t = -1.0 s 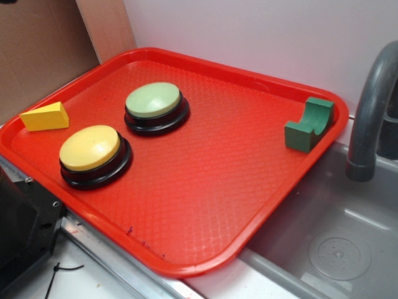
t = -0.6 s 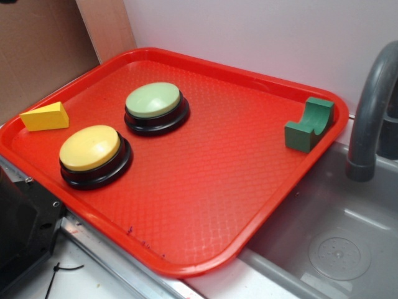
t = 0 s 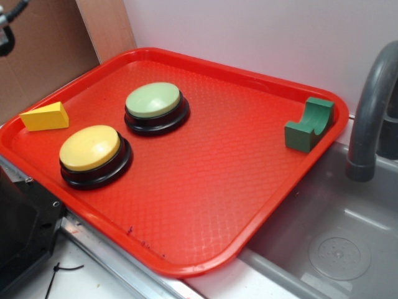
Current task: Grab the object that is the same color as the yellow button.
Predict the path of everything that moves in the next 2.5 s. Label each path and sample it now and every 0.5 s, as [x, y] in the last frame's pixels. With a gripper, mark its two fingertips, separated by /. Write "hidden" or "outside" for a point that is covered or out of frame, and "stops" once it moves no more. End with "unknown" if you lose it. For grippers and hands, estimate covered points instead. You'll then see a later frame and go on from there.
yellow wedge block: [45, 117] [45, 117] [45, 117] [45, 117] [47, 118] [53, 102]
robot's right gripper: outside/[13, 48] [2, 62]/[12, 87] [39, 86]/[47, 112] [54, 110]/[60, 133] [57, 117]/[62, 131] [60, 110]/[71, 118]

